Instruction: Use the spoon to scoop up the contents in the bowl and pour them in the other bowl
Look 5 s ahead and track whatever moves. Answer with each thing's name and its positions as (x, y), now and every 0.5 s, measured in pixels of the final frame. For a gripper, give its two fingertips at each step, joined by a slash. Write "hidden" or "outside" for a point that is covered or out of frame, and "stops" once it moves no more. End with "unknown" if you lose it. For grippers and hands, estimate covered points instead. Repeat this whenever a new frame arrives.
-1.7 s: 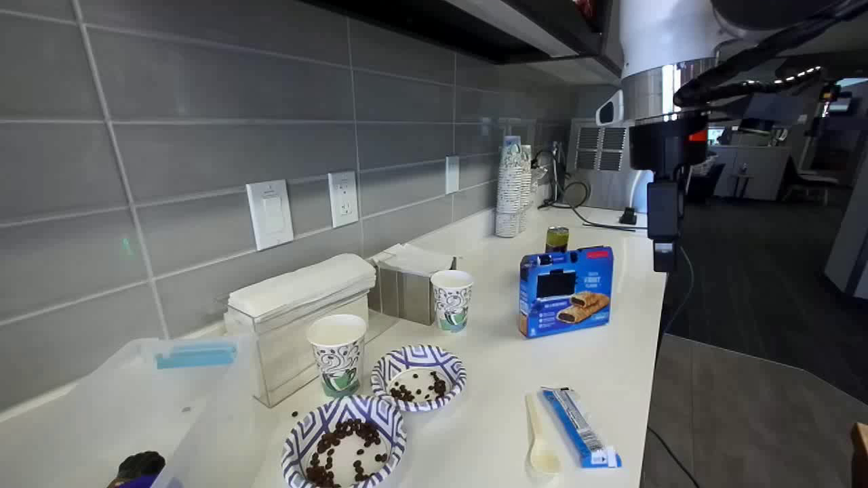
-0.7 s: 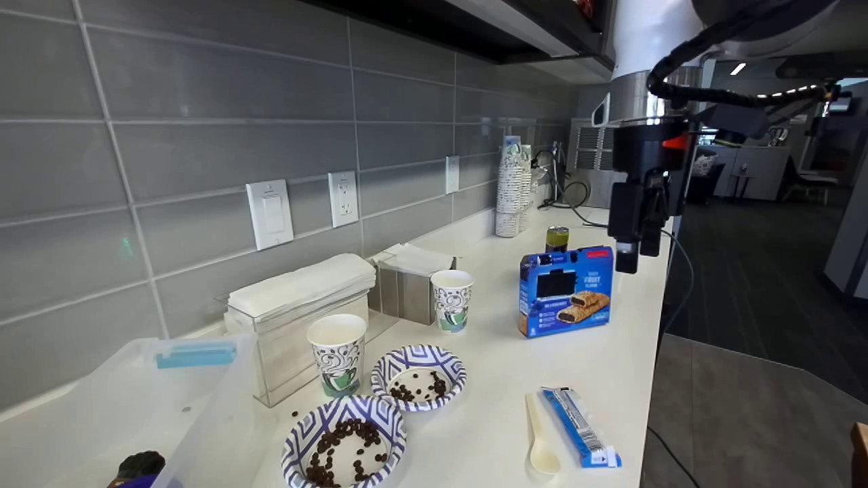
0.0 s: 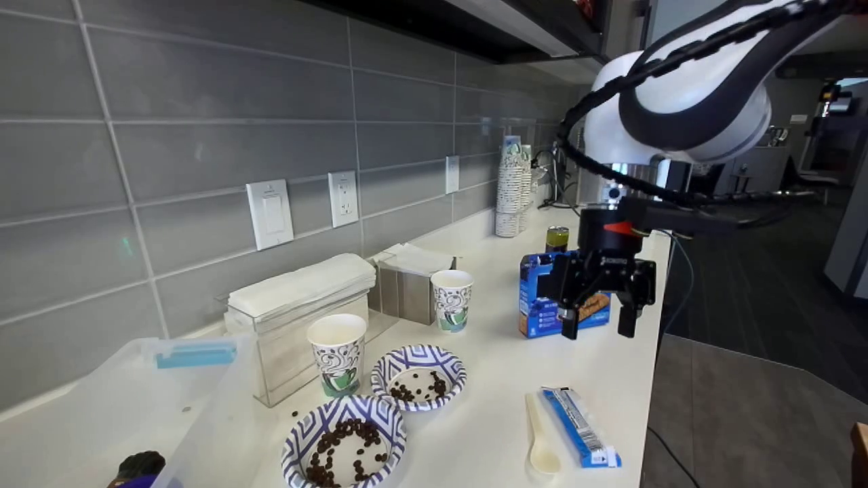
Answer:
gripper: (624, 335)/(573, 338) (591, 397)/(532, 385) (587, 408)/(527, 397) (591, 407)/(530, 398) (582, 410)/(526, 400) (560, 427)/(536, 424) (549, 433)/(540, 432) (552, 433)/(528, 429) (551, 432)/(529, 429) (553, 432)/(539, 430) (547, 430)/(538, 429)

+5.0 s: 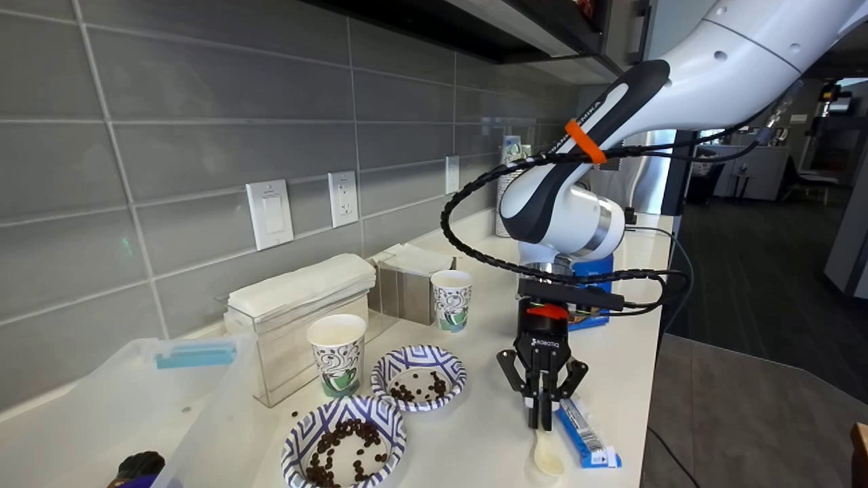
cream plastic spoon: (545, 443) (523, 427) (467, 381) (424, 375) (398, 382) (376, 390) (353, 399) (325, 415) (321, 420) (315, 427) (310, 435)
gripper: (547, 430)/(538, 429) (527, 415)/(518, 414) (468, 368)/(460, 365) (426, 363)/(418, 359) (426, 362)/(418, 358) (403, 366)/(395, 363) (360, 375)/(351, 374) (335, 391)/(327, 390) (332, 396)/(323, 395) (327, 399)/(318, 398) (320, 408)/(311, 407)

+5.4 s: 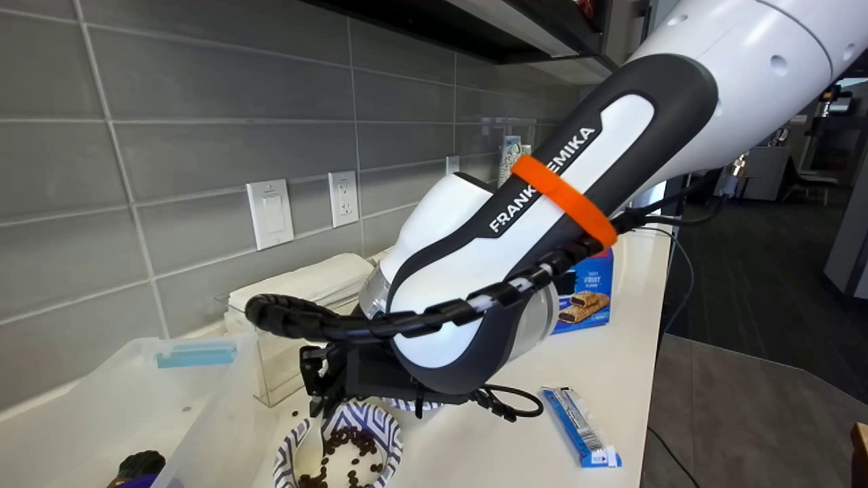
cream plastic spoon: (313, 439) (318, 457) (340, 457) (362, 456) (381, 449) (390, 448) (396, 446) (401, 446) (418, 454) (437, 462) (448, 456)
patterned paper bowl with many beans: (338, 453) (343, 459) (363, 456) (385, 452) (402, 446) (410, 444) (415, 443) (418, 442) (434, 447) (453, 455) (454, 455)
patterned paper bowl with few beans: (411, 380) (411, 380) (416, 376) (421, 372) (424, 368) stops
gripper: (323, 411)/(314, 411) (328, 427)/(318, 427) (342, 434)/(332, 434) (367, 426)/(358, 427) (386, 421)/(377, 422) (392, 424)/(383, 426) (397, 415)/(388, 418) (399, 413)/(391, 416) (410, 422)/(403, 425) (435, 435)/(427, 439) (440, 427)/(433, 432)

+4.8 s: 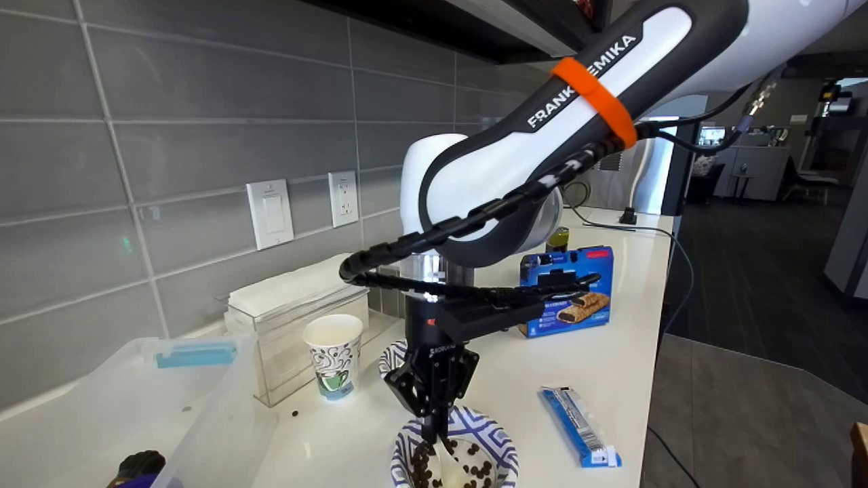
cream plastic spoon: (446, 462) (451, 447) (442, 445) (437, 448) (442, 454) (443, 458) (444, 459) (453, 465) (464, 467) (476, 466) (477, 450)
patterned paper bowl with many beans: (454, 455) (454, 455) (454, 455) (456, 456) (461, 458) (461, 463) (461, 464) (461, 464) (462, 465) (466, 467) (469, 467)
gripper: (439, 434)/(432, 438) (443, 418)/(436, 423) (432, 414)/(425, 418) (429, 421)/(423, 426) (435, 427)/(429, 431) (434, 433)/(428, 437) (434, 427)/(427, 431) (445, 439)/(438, 443) (457, 441)/(451, 445) (475, 444)/(468, 448) (475, 434)/(467, 437)

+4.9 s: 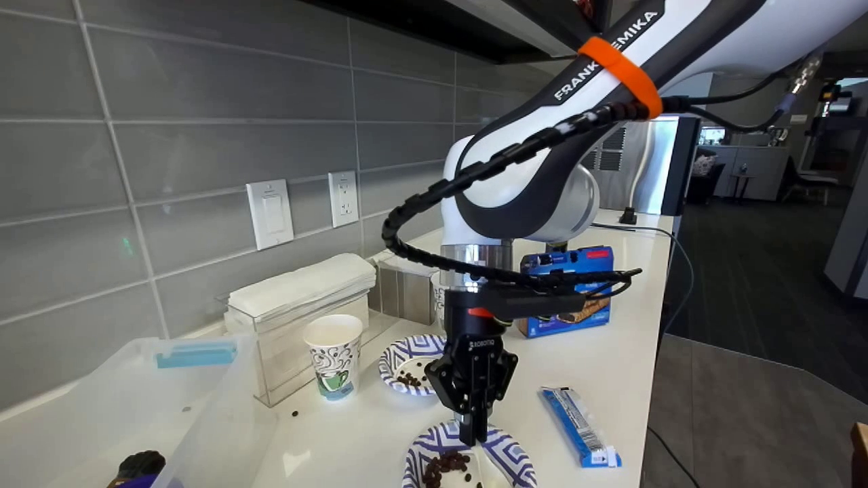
cream plastic spoon: (484, 465) (456, 407) (437, 350) (440, 306) (433, 301) (428, 303) (425, 300) (424, 301) (443, 300) (499, 303) (540, 328)
gripper: (478, 439)/(471, 442) (457, 411)/(448, 411) (446, 337)/(438, 335) (450, 297)/(443, 294) (443, 295)/(436, 292) (434, 296)/(428, 295) (430, 287)/(424, 285) (426, 287)/(420, 286) (441, 281)/(433, 279) (504, 290)/(496, 290) (548, 311)/(540, 311)

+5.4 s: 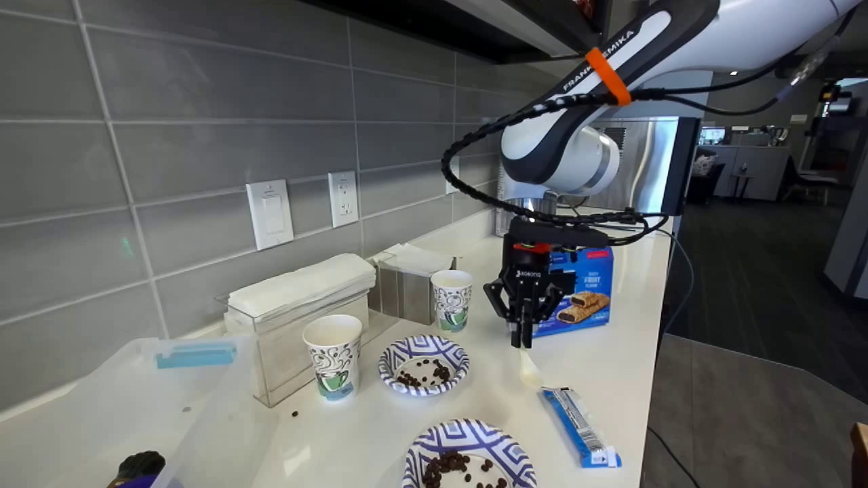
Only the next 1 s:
cream plastic spoon: (528, 362) (519, 379) (514, 389)
gripper: (527, 347)/(520, 347) (522, 366)/(513, 365) (523, 342)/(486, 344)

